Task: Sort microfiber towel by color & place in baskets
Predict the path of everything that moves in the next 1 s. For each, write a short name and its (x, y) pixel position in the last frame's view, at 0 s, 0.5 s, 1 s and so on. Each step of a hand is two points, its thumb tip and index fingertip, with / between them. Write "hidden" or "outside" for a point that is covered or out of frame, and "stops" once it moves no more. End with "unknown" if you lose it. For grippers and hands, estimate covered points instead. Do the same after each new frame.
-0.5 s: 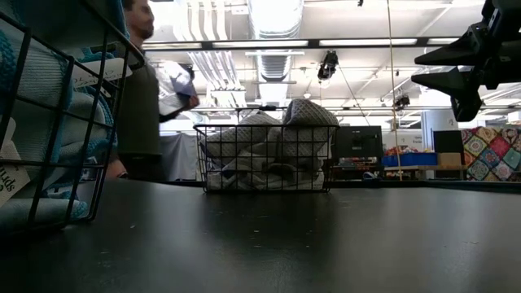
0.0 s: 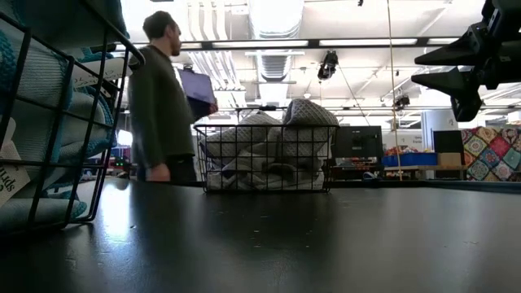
open laptop: (195, 95) (198, 106) (212, 103)
human hand on the right: (214, 105)/(215, 99) (206, 123)/(208, 120) (222, 112)/(225, 107)

